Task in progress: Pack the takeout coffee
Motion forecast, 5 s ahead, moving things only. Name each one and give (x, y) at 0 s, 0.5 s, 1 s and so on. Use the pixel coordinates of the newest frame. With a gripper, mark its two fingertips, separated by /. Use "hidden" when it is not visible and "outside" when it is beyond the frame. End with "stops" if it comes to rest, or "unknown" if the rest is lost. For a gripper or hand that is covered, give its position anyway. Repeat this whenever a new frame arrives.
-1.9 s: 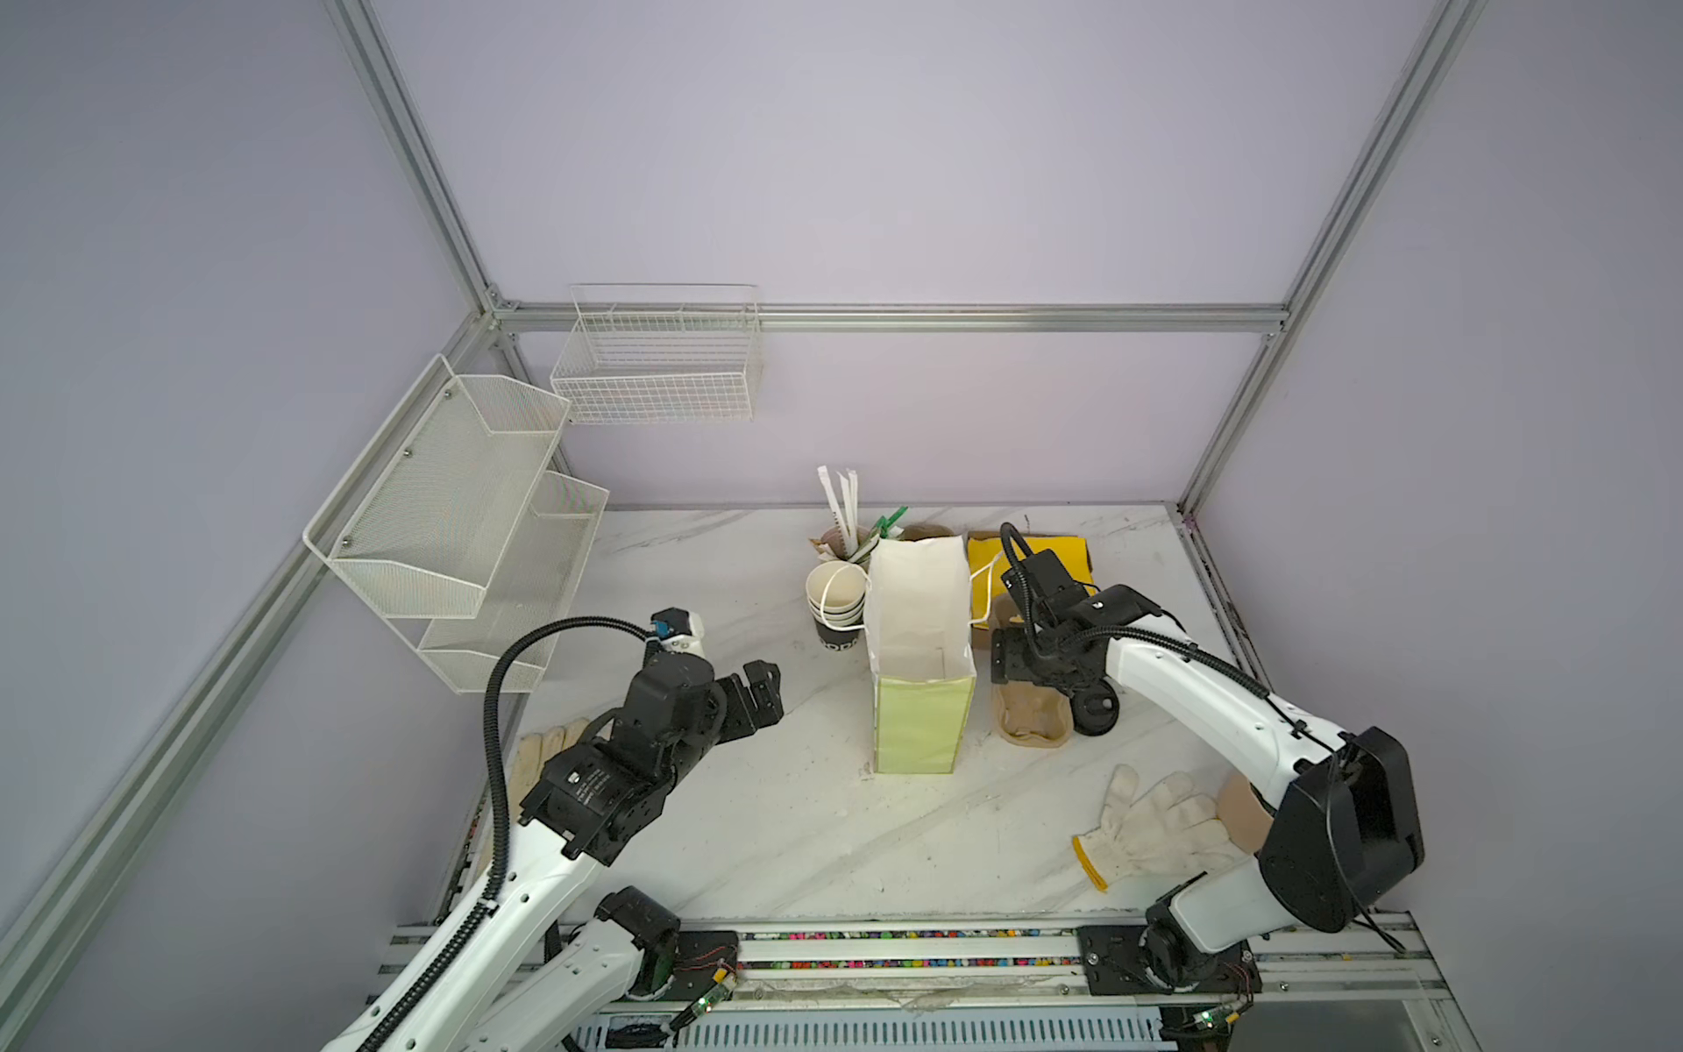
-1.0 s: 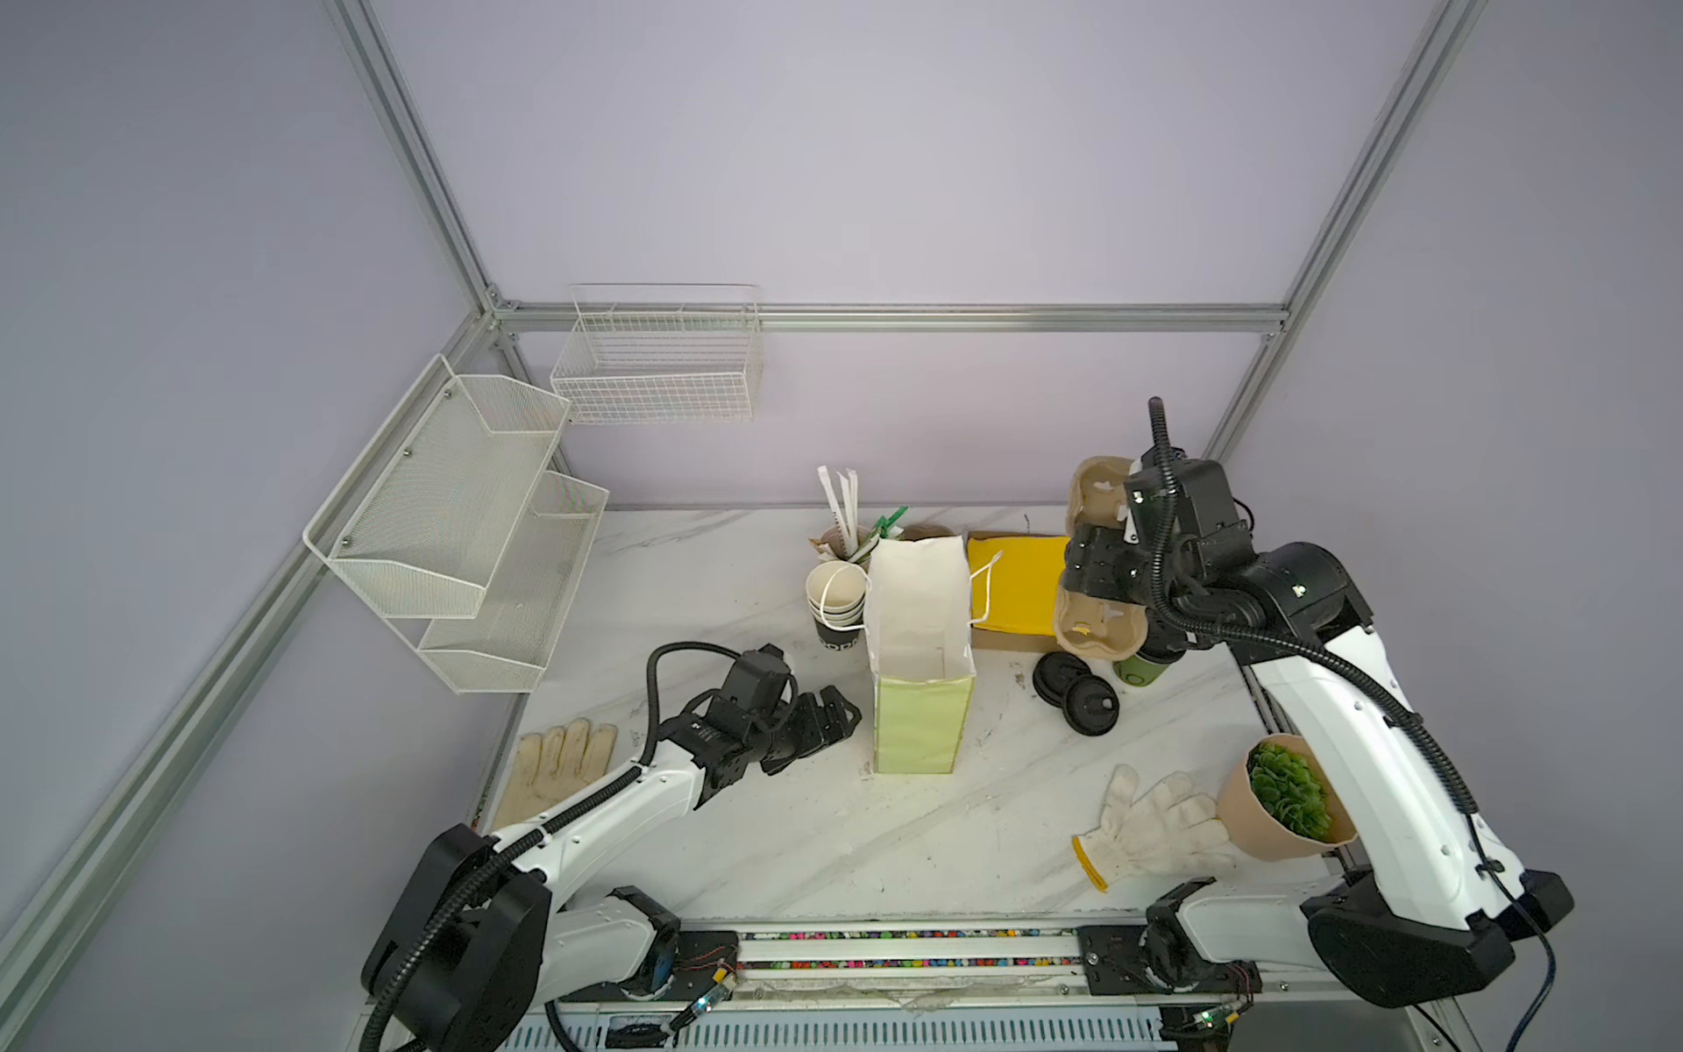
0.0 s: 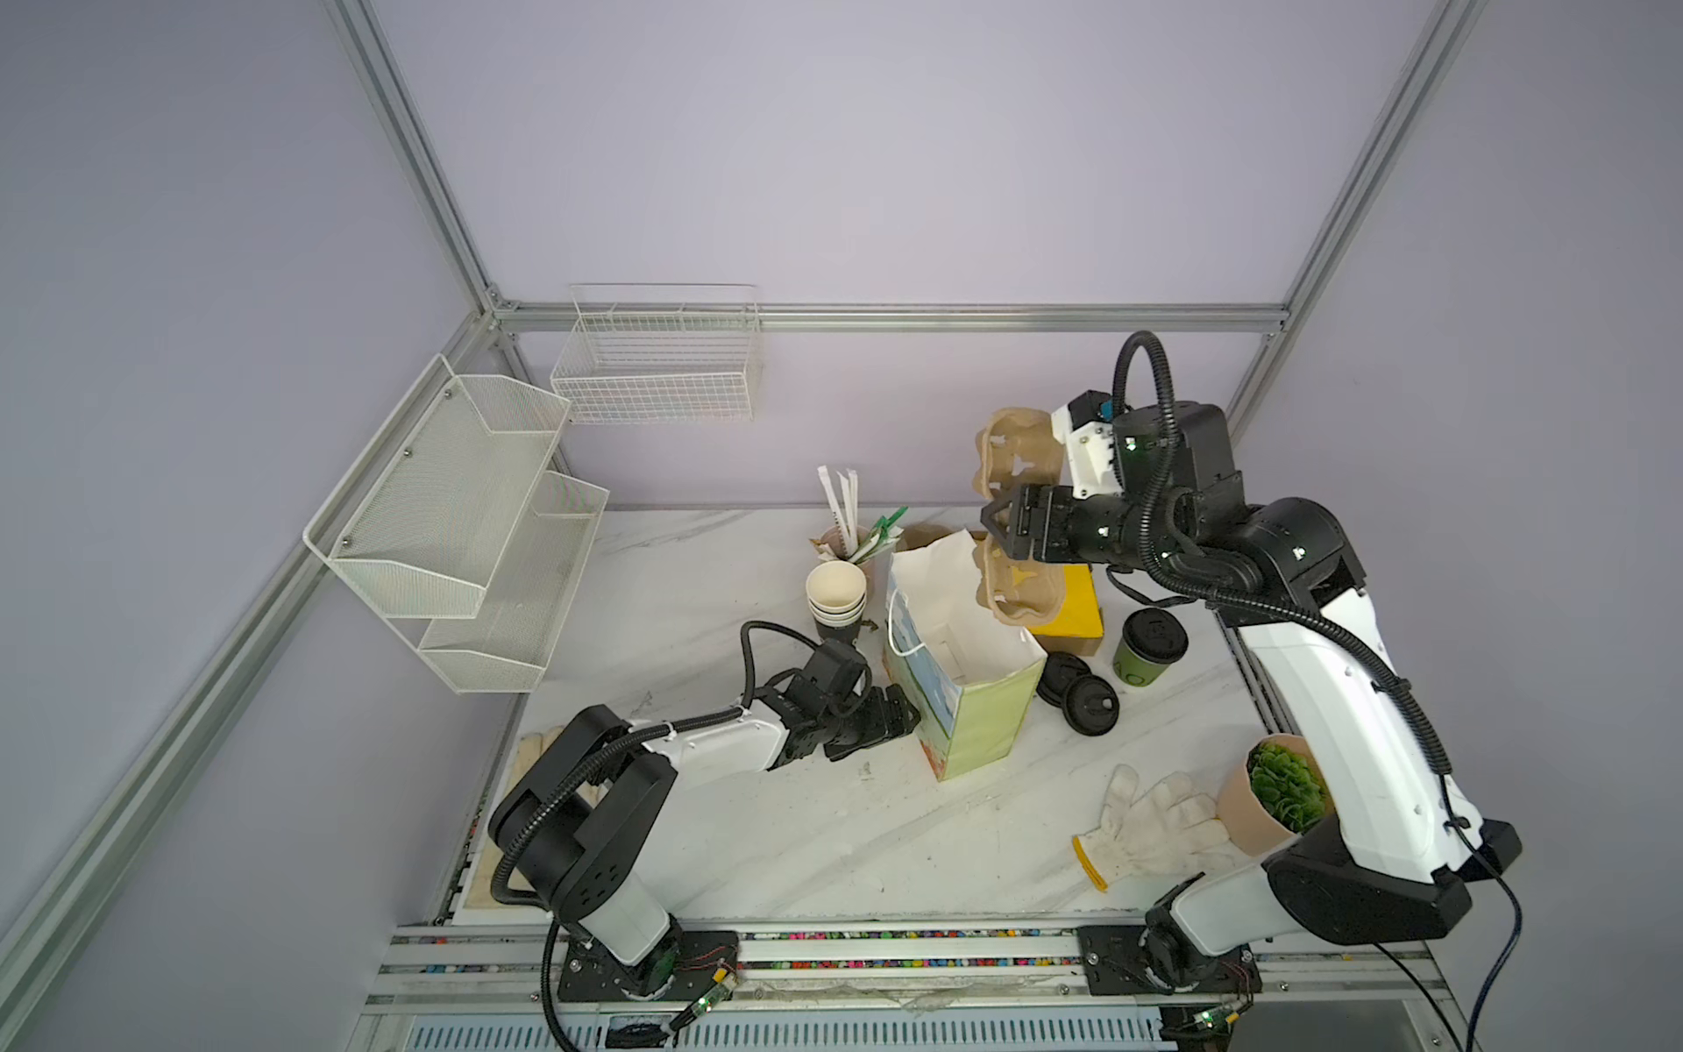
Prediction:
brown pulp cup carrier: (1020, 518) (981, 546) (956, 573) (963, 597) (963, 610) (960, 623) (964, 633) (970, 647) (974, 662) (979, 681) hidden
light green paper bag: (963, 655) (963, 655) (963, 655) (963, 655) (964, 657) (968, 663) (971, 667) (978, 671) (980, 674) stops
robot's left gripper: (870, 736)/(918, 717) (801, 682)/(860, 666) (716, 647)/(792, 646) (695, 640)/(774, 639) stops
robot's right gripper: (981, 517)/(1035, 520) (944, 553)/(1004, 545) (926, 575)/(985, 560) (931, 598)/(988, 581) (932, 619)/(988, 600) (929, 633)/(983, 614) (937, 648)/(991, 633) (945, 660)/(998, 646) (949, 678)/(1000, 664) (950, 697)/(1000, 684) (947, 705)/(997, 693)

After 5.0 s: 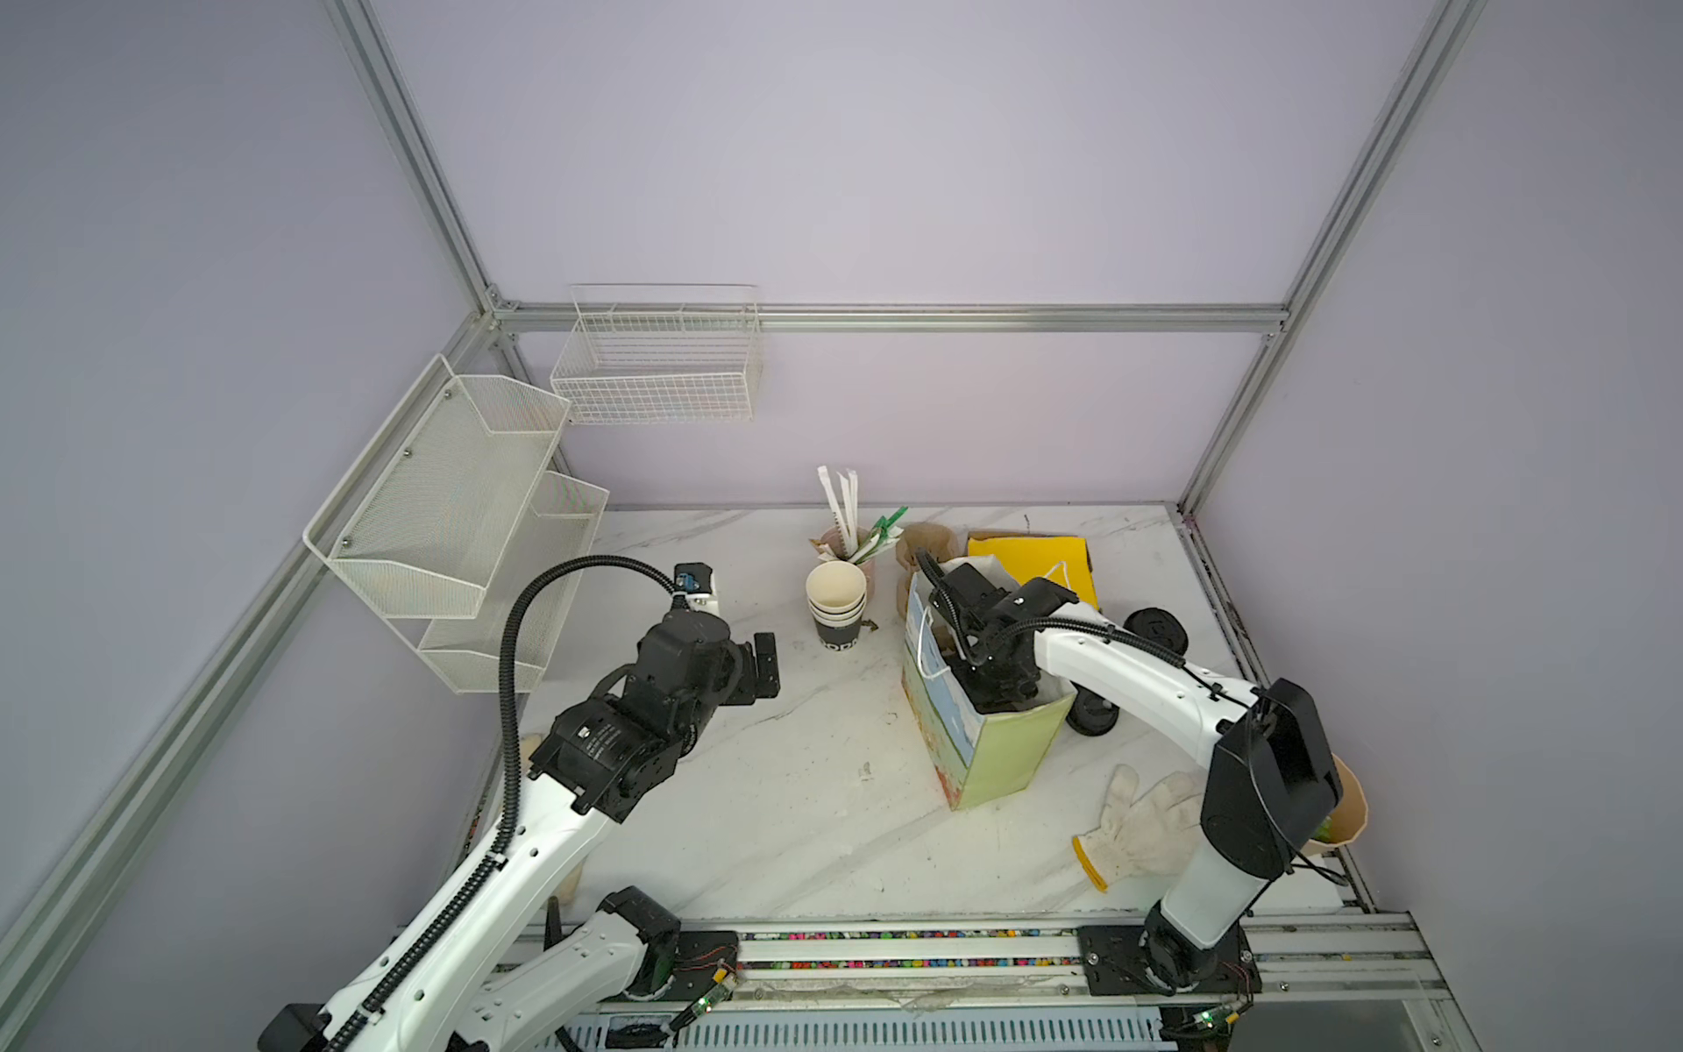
robot's right gripper: (948, 706)/(997, 694) (947, 714)/(996, 702) (948, 723)/(999, 710) (947, 724)/(1003, 711) (934, 695)/(997, 682) (926, 666)/(989, 653) (920, 639)/(983, 624) (916, 584)/(980, 570) (972, 521)/(1046, 518) (1021, 572)/(1092, 577) (1010, 624)/(1069, 624)

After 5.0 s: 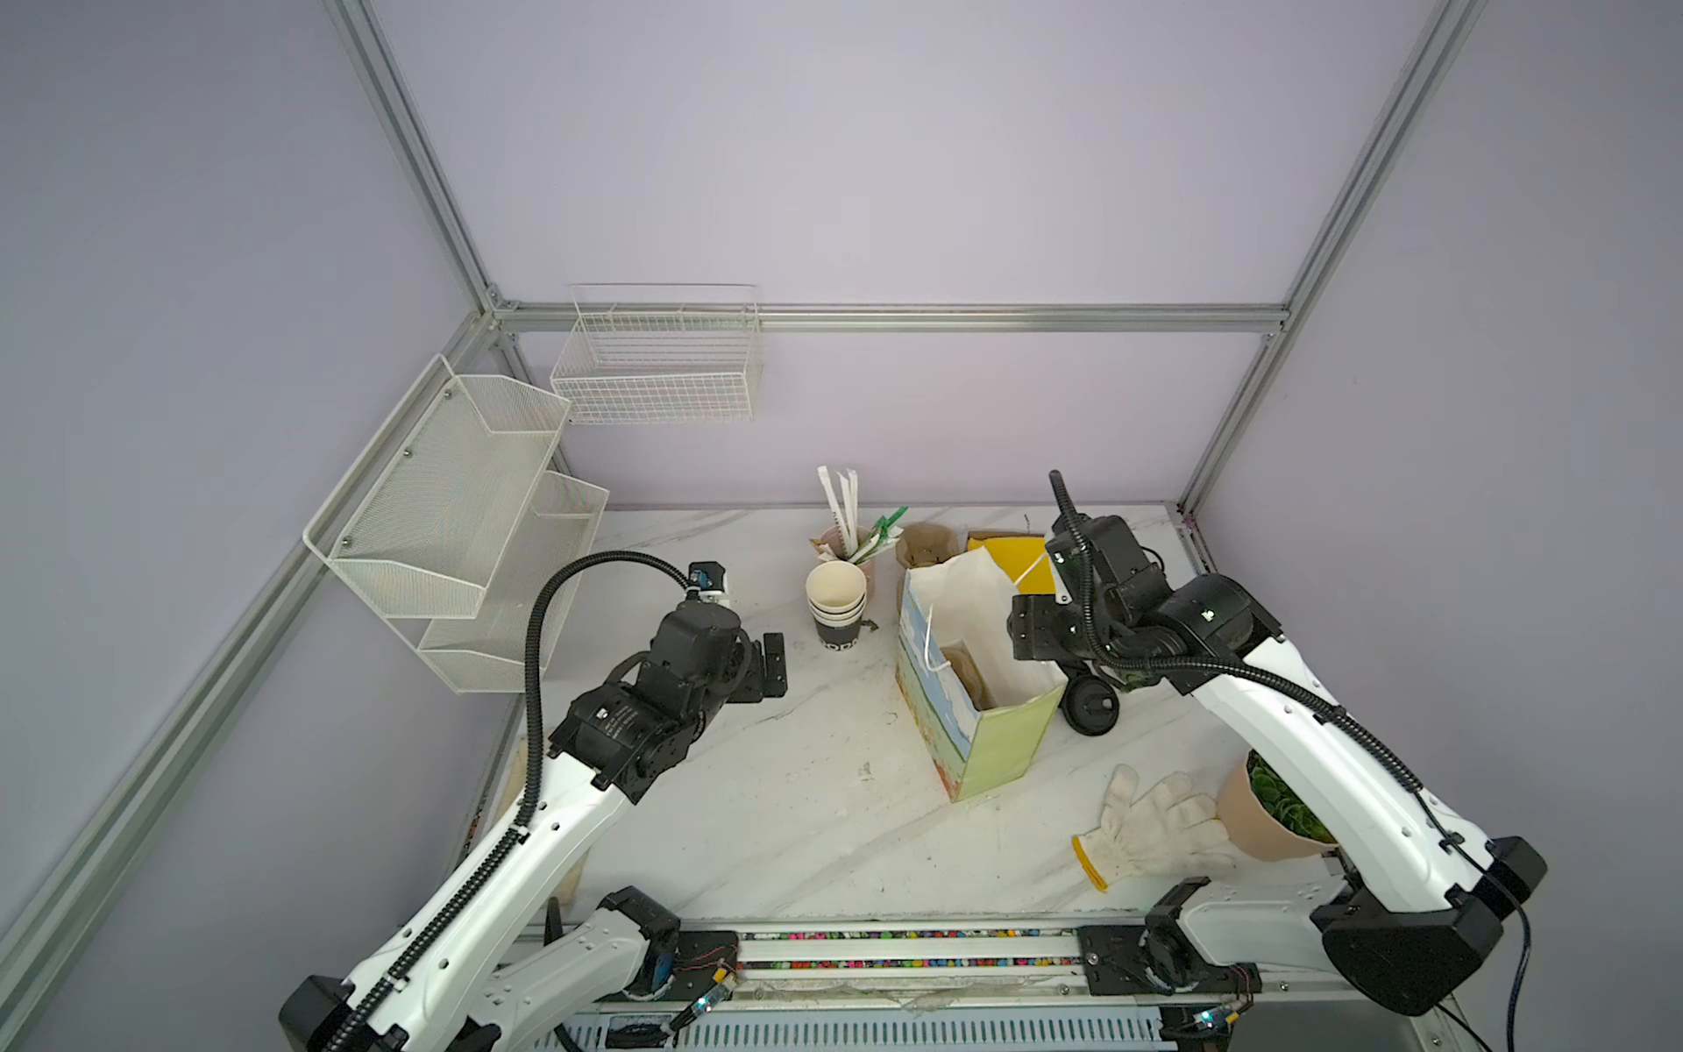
light green paper bag: (978, 676) (978, 676) (976, 674) (967, 665) (955, 654) stops
robot's right gripper: (1009, 625)/(1067, 625) (1008, 630)/(1040, 629) (1006, 628)/(1020, 627) (993, 616)/(999, 616) (976, 604)/(983, 603) (962, 598)/(1005, 596) (972, 551)/(1047, 553) (1110, 519)/(1184, 554) (1140, 568)/(1208, 610) (1142, 598)/(1206, 639) (1138, 612)/(1197, 652)

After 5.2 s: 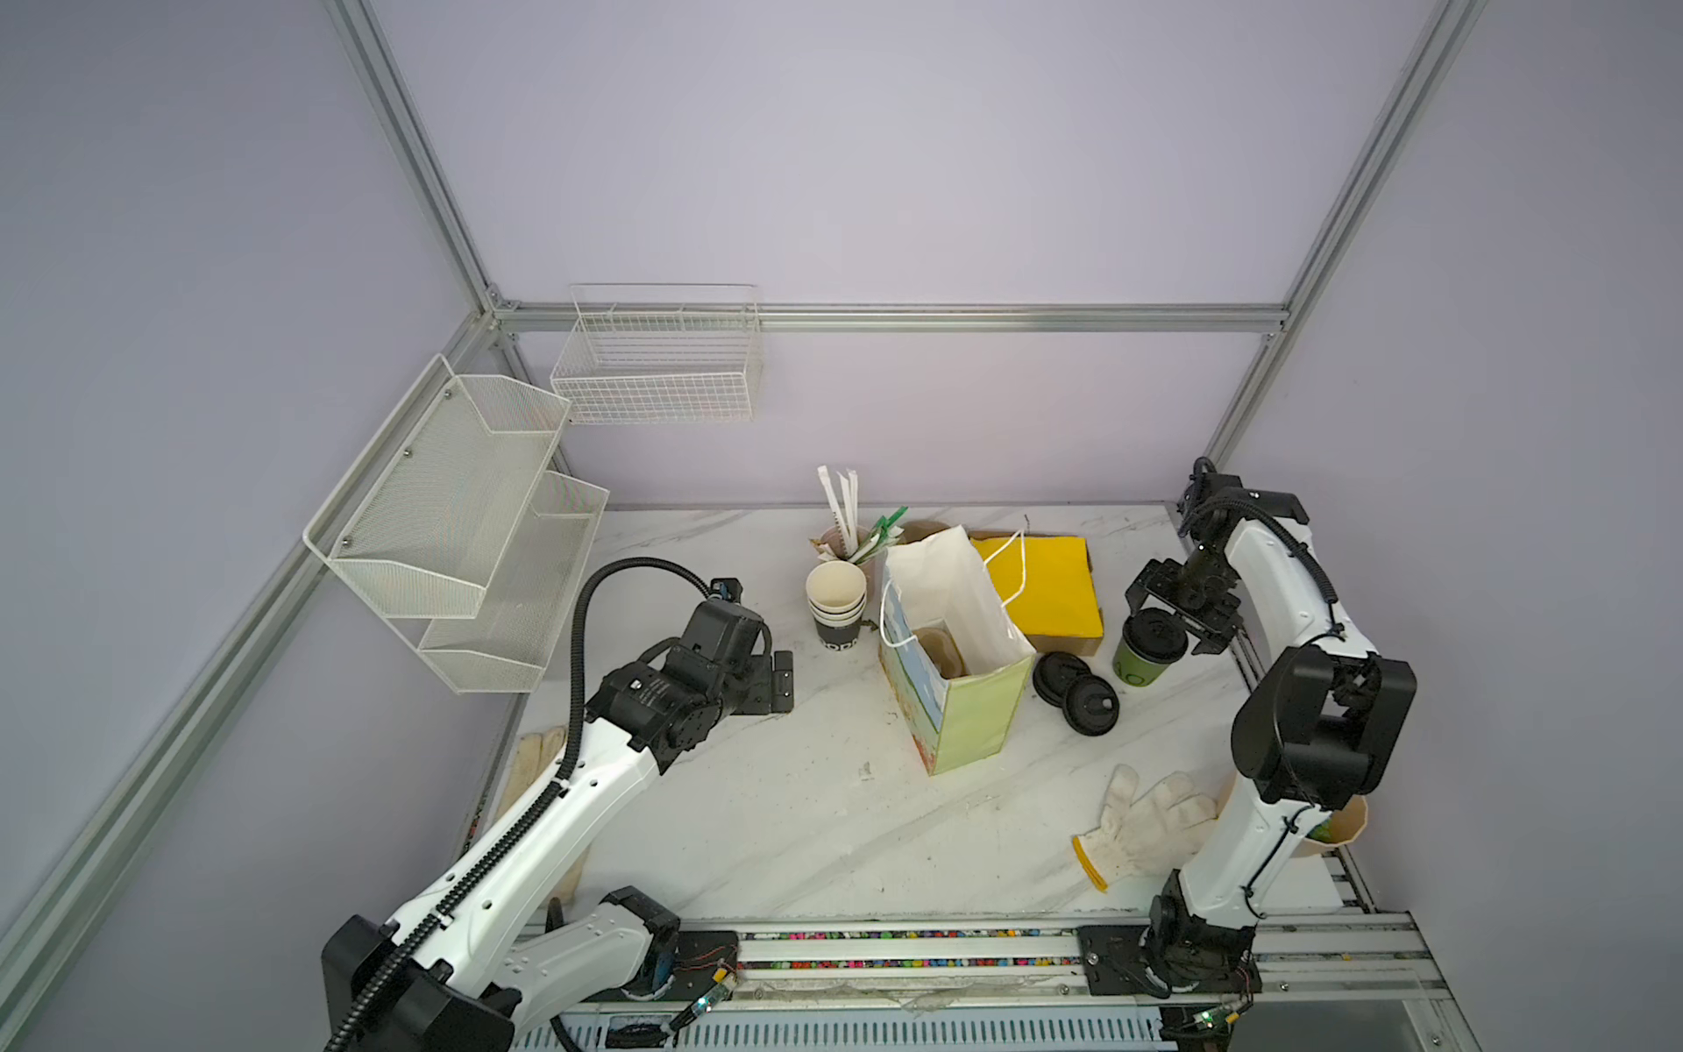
green coffee cup with black lid: (1149, 647) (1149, 647) (1150, 648) (1152, 651) (1153, 655) (1148, 639) (1120, 659) (1102, 705) (1097, 749) (1091, 773) (1089, 769)
robot's right gripper: (1137, 613)/(1194, 651) (1135, 617)/(1191, 653) (1135, 618)/(1188, 651) (1138, 621)/(1185, 650) (1141, 627)/(1186, 655) (1143, 614)/(1189, 642) (1092, 623)/(1143, 643) (1088, 712)/(1144, 729) (1080, 751)/(1136, 766) stops

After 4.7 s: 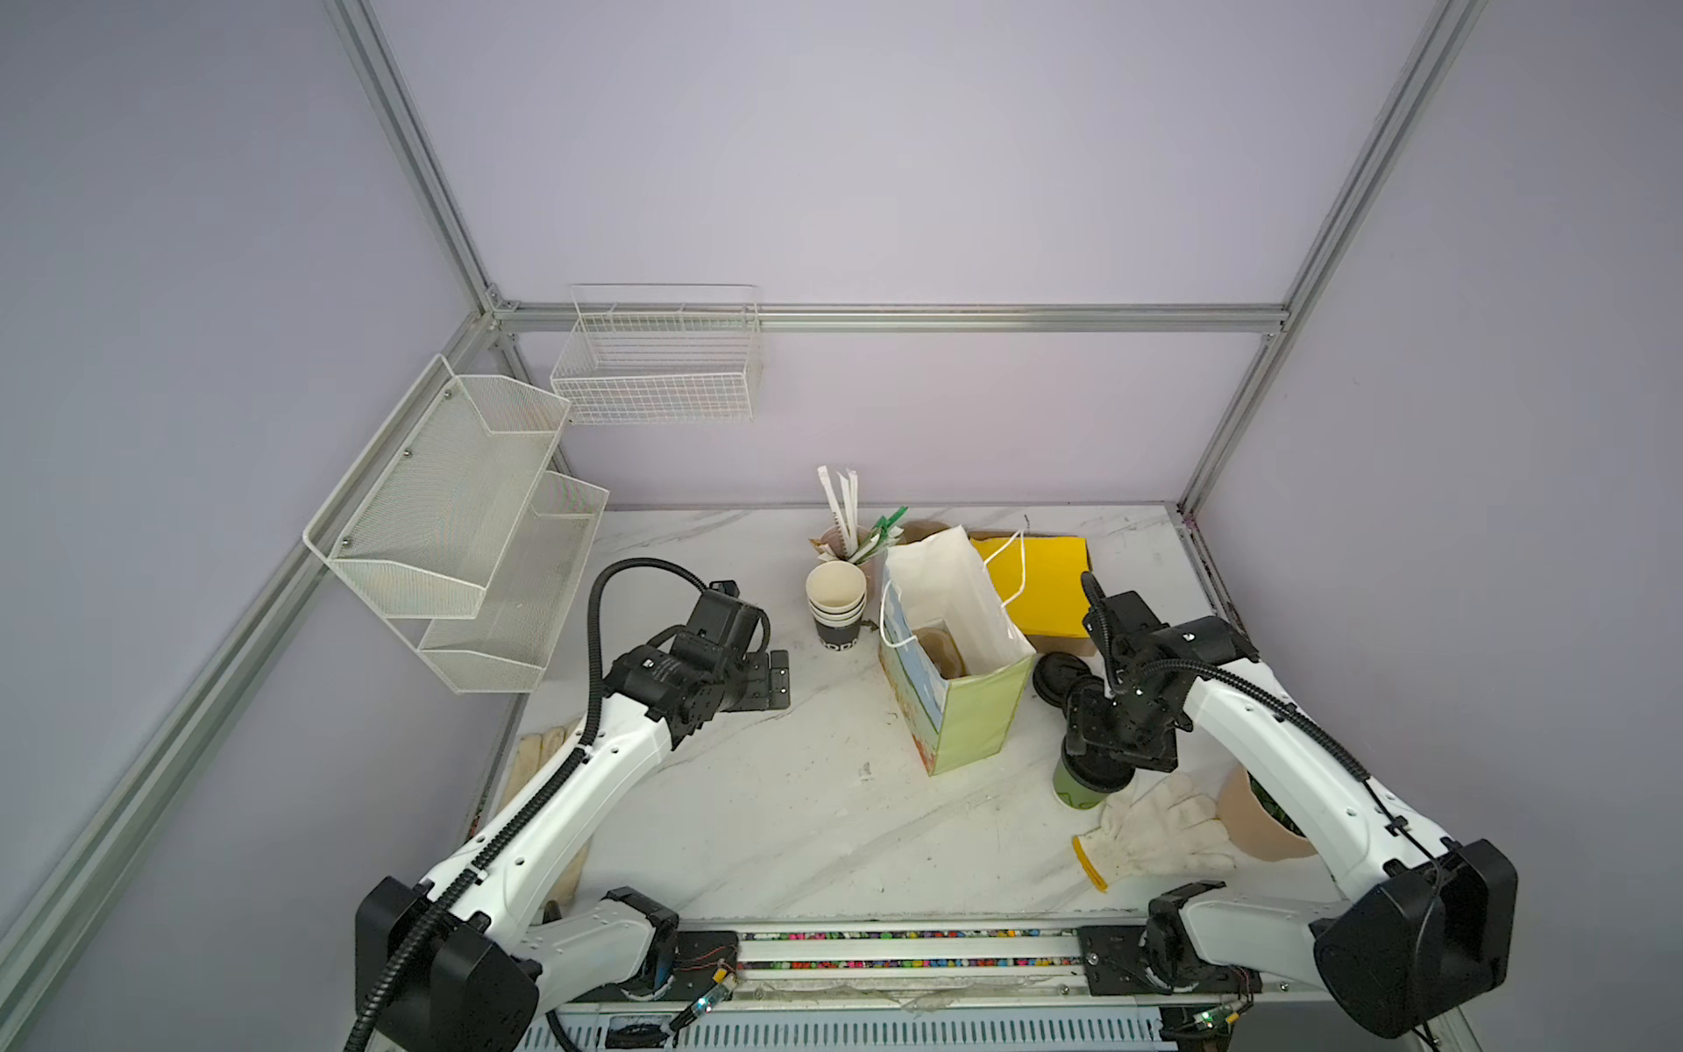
green coffee cup with black lid: (1089, 771) (1089, 768) (1089, 773) (1089, 773) (1089, 773) (1089, 773) (1090, 773) (1091, 773) (1096, 712) (1100, 616) (1106, 520)
robot's right gripper: (1071, 749)/(1129, 762) (1069, 748)/(1129, 762) (1065, 752)/(1133, 767) (1071, 749)/(1132, 762) (1071, 750)/(1131, 763) (1071, 751)/(1130, 764) (1069, 753)/(1128, 767) (1074, 753)/(1130, 766) (1083, 709)/(1139, 722) (1094, 604)/(1151, 619) (1128, 506)/(1185, 525)

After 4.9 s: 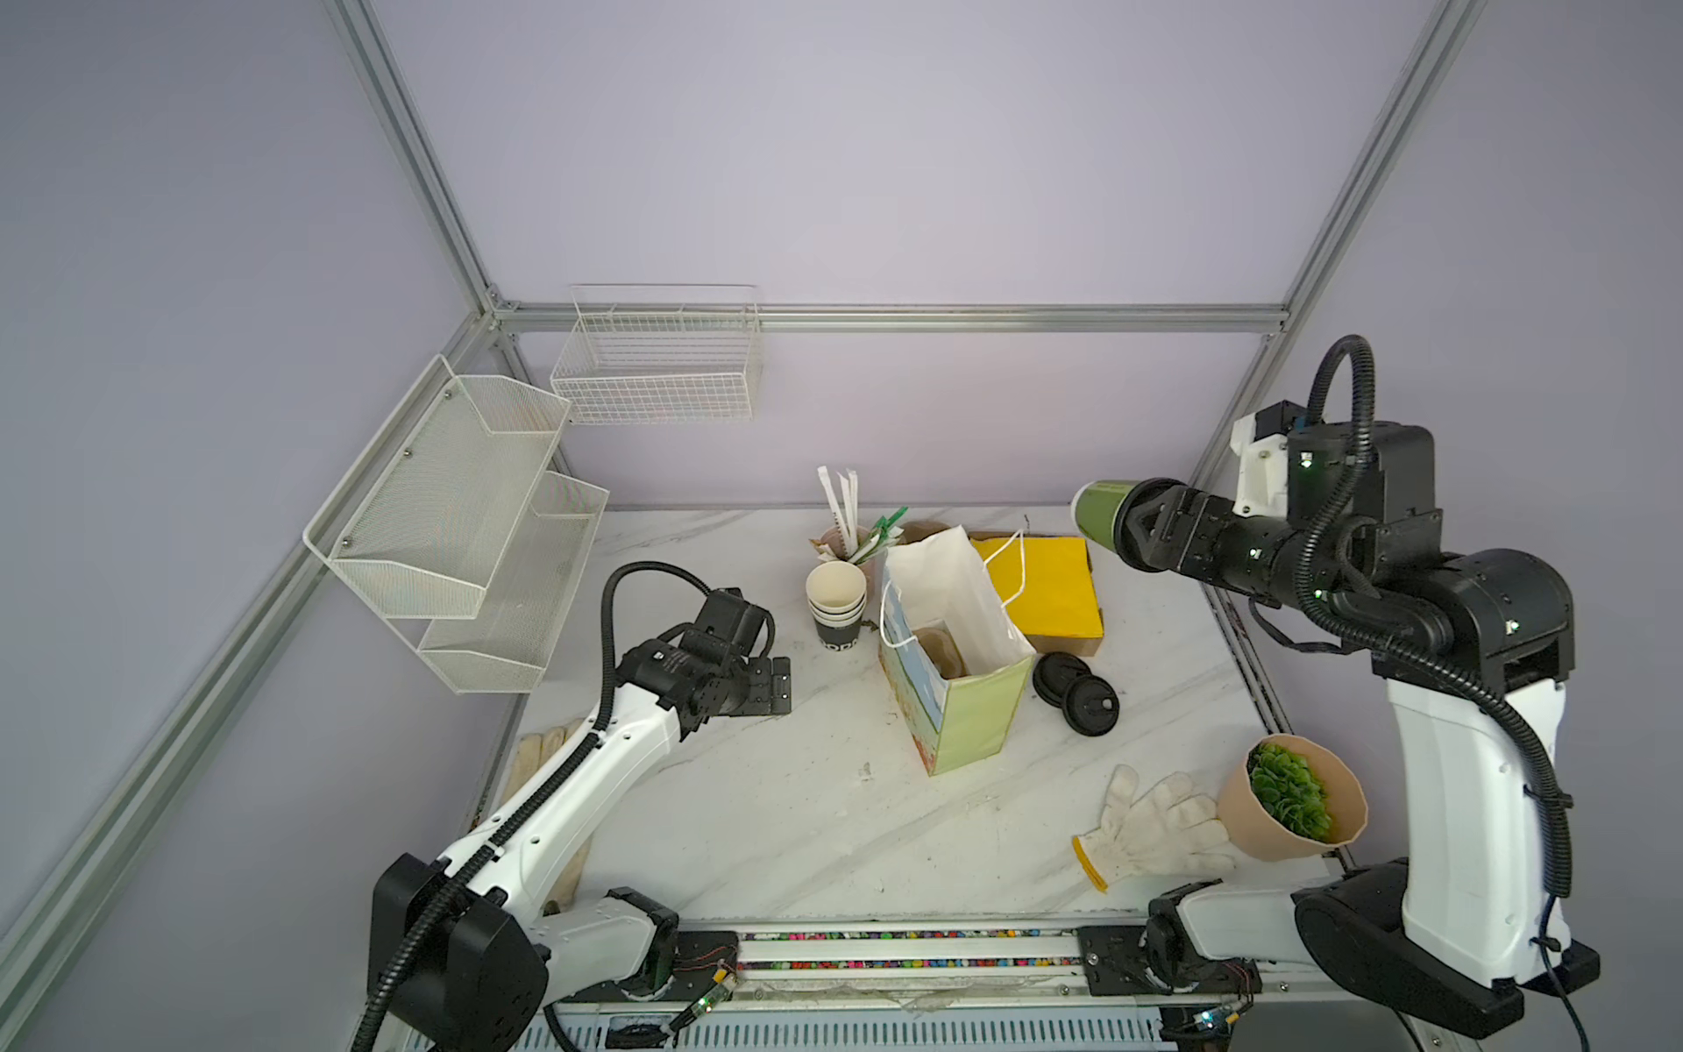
green coffee cup with black lid: (1120, 521) (1048, 517) (991, 549) (967, 596) (960, 620) (953, 632) (949, 641) (950, 650) stops
robot's right gripper: (1130, 517)/(1188, 536) (1065, 502)/(1116, 515) (986, 546)/(1041, 549) (953, 601)/(1008, 598) (942, 618)/(995, 612) (929, 632)/(980, 624) (927, 641)/(977, 634) (928, 661)/(977, 653) stops

